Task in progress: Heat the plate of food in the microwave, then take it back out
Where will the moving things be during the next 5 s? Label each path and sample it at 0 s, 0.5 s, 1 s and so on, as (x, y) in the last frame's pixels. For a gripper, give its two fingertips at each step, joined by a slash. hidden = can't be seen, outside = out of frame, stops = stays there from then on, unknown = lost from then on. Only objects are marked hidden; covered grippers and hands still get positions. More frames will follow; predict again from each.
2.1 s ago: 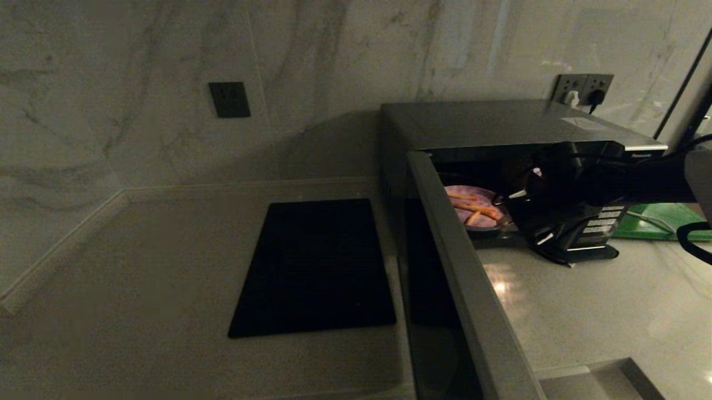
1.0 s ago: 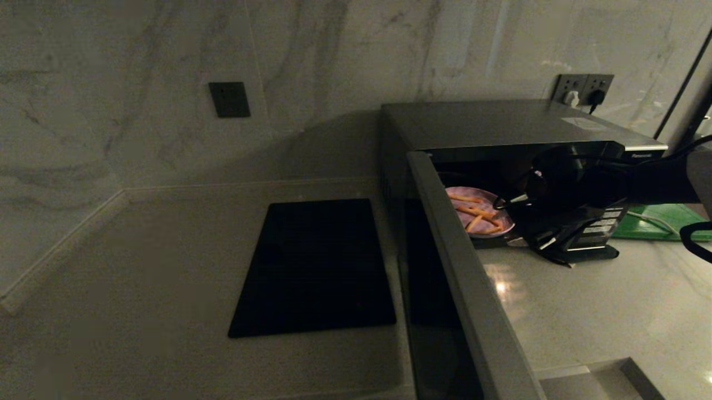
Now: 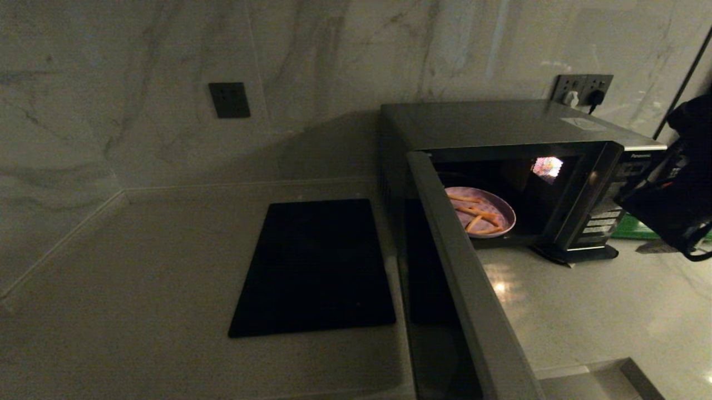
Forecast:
black glass microwave door: (456, 300) (456, 300) (456, 300) (456, 300) (456, 300) (456, 300) (462, 300) (500, 296) (523, 287) (540, 270) (547, 252)
robot's right gripper: (598, 215)/(643, 248) (709, 225)/outside (683, 152)/(685, 152) (601, 137)/(602, 138) (528, 202)/(529, 203) (447, 279)/(449, 279) (443, 294)/(445, 293) (486, 273)/(488, 273) (526, 252)/(528, 252) (569, 240)/(571, 241) (581, 218)/(582, 219)

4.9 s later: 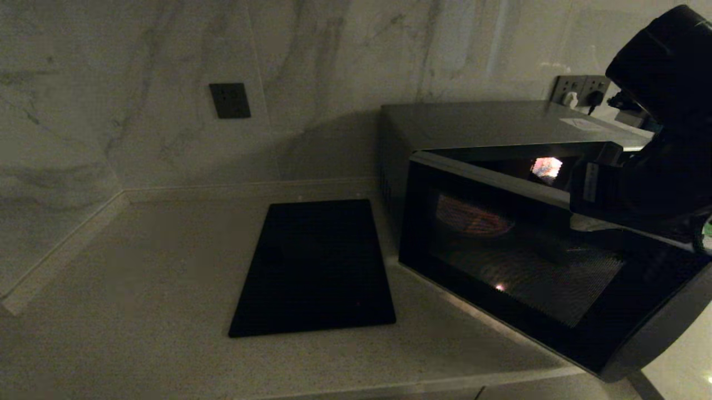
black glass microwave door: (547, 256) (546, 242) (532, 225) (525, 217) (519, 213) (514, 209) stops
robot's right gripper: (580, 222)/(582, 223) (575, 203)/(577, 203) (579, 186)/(581, 187) (585, 169)/(587, 169) (578, 165)/(580, 166) (574, 164)/(575, 165) (631, 174)/(632, 175) (689, 202)/(690, 203) (659, 225)/(659, 226) (633, 242)/(634, 243) (616, 242)/(616, 243)

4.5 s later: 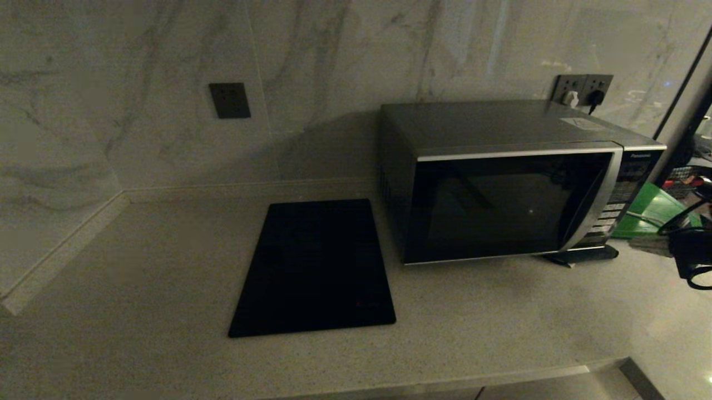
robot's right gripper: (631, 243)/(632, 244) (615, 242)/(615, 243) (603, 241)/(604, 242) (596, 241)/(596, 242) (594, 236)/(595, 237) (596, 240)/(596, 241) (636, 239)/(636, 240) outside outside outside outside

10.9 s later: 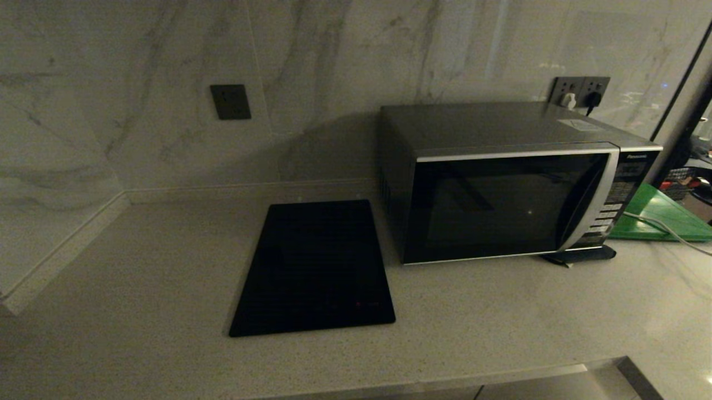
robot's right gripper: outside outside outside outside outside outside (702, 213)/outside (662, 219)/outside (622, 196)/(684, 217) (602, 194)/(655, 215) (598, 192)/(648, 212)

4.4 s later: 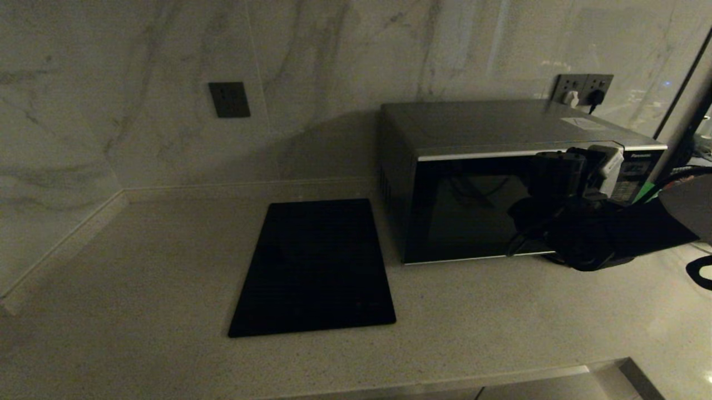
robot's right gripper: (603, 194)/(657, 215) (599, 193)/(649, 214) (591, 191)/(640, 211) (576, 194)/(625, 213) (581, 197)/(631, 217) (596, 203)/(648, 223) (601, 209)/(655, 229) (607, 206)/(660, 226) (606, 205)/(659, 226) (608, 211)/(646, 226) (610, 216)/(636, 226)

